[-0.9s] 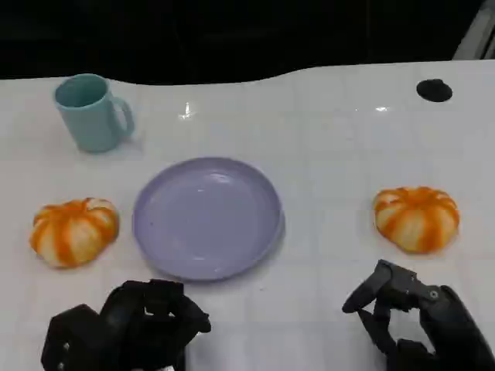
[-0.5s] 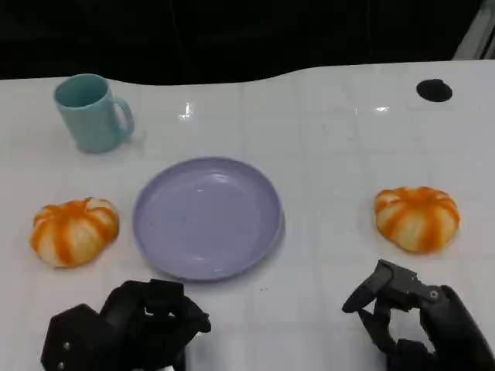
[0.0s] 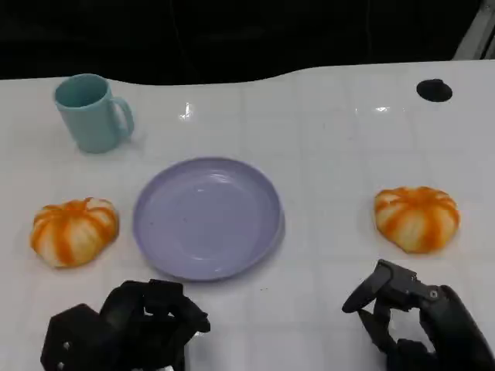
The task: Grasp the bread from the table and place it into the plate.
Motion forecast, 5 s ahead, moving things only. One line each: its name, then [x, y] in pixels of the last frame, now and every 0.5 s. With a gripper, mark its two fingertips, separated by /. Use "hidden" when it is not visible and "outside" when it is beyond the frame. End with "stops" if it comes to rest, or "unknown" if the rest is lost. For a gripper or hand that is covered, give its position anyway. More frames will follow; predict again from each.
orange striped bread roll: [417, 219] [417, 219] [417, 219] [417, 219] [417, 219] [417, 219] [417, 218] [418, 217] [418, 219] [390, 200] [324, 192]
right gripper: [360, 311]/[345, 310] [356, 305]/[338, 293] [374, 293]/[357, 226] [403, 281]/[381, 193] [410, 264]/[384, 180] [415, 258]/[386, 179] [415, 260]/[389, 193] [411, 249]/[393, 201] [410, 249]/[396, 210] [386, 232]/[371, 196] [326, 227]/[307, 190]

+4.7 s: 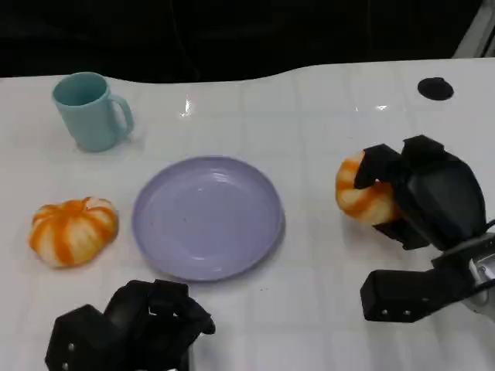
orange striped bread roll: [375, 189] [290, 194] [230, 197] [213, 204] [202, 222] [208, 226] stops
left gripper: [195, 330]/[213, 331] [199, 331]/[217, 331] [202, 332]/[220, 333] [204, 334]/[222, 335] [205, 334]/[223, 335] [205, 333]/[223, 335] [204, 332]/[222, 333] [204, 332]/[222, 332] [203, 330]/[221, 331] [199, 330]/[217, 331] [195, 331]/[213, 332]
right gripper: [373, 223]/[357, 186] [294, 230]/[273, 192] [239, 234]/[213, 195] [220, 231]/[192, 186] [205, 228]/[174, 165] [215, 233]/[186, 158] [255, 256]/[229, 186] [313, 276]/[293, 248] [354, 304]/[341, 301] [367, 324]/[355, 321] [366, 328]/[355, 325]

